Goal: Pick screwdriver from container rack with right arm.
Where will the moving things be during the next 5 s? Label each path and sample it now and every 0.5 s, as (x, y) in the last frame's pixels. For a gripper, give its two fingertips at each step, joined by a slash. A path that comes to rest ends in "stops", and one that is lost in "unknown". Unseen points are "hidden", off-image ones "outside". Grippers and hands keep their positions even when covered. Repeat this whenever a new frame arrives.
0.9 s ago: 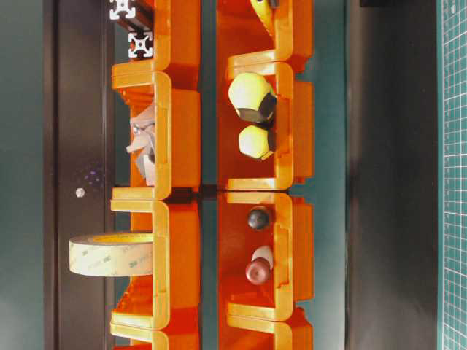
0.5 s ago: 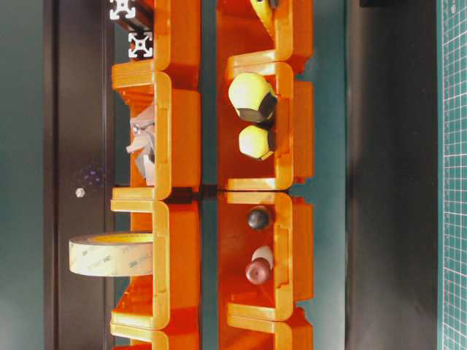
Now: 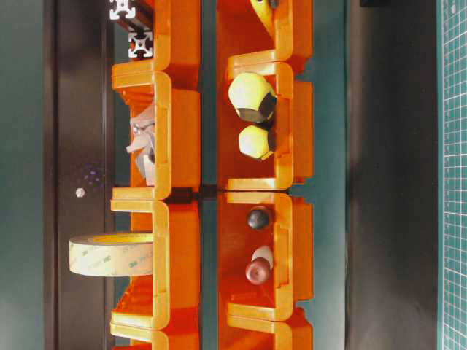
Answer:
large yellow and black screwdriver: (253, 98) (253, 98) (253, 98) (253, 98) (253, 98) (253, 98) (251, 97) (248, 96) (221, 88) (197, 68) (171, 58)
black robot gripper: outside (88, 28)/(120, 4) (128, 34)/(167, 11) (177, 41)/(224, 20) (173, 76)/(257, 57) (219, 110)/(297, 103) (227, 112)/(287, 107) (233, 113)/(275, 111) (214, 107)/(247, 105) (186, 90)/(226, 87) (134, 50)/(170, 38)

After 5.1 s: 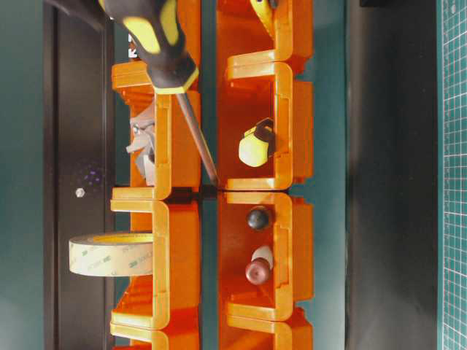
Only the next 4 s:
large yellow and black screwdriver: (165, 57) (322, 82) (447, 109) (449, 144) (456, 163) (464, 160) hidden hidden hidden
black robot gripper: (121, 40)/(155, 25) (286, 86)/(321, 65) (419, 131)/(454, 106) (430, 174)/(460, 151) (449, 203)/(465, 181) (466, 209)/(466, 187) outside outside (224, 25)/(281, 0)

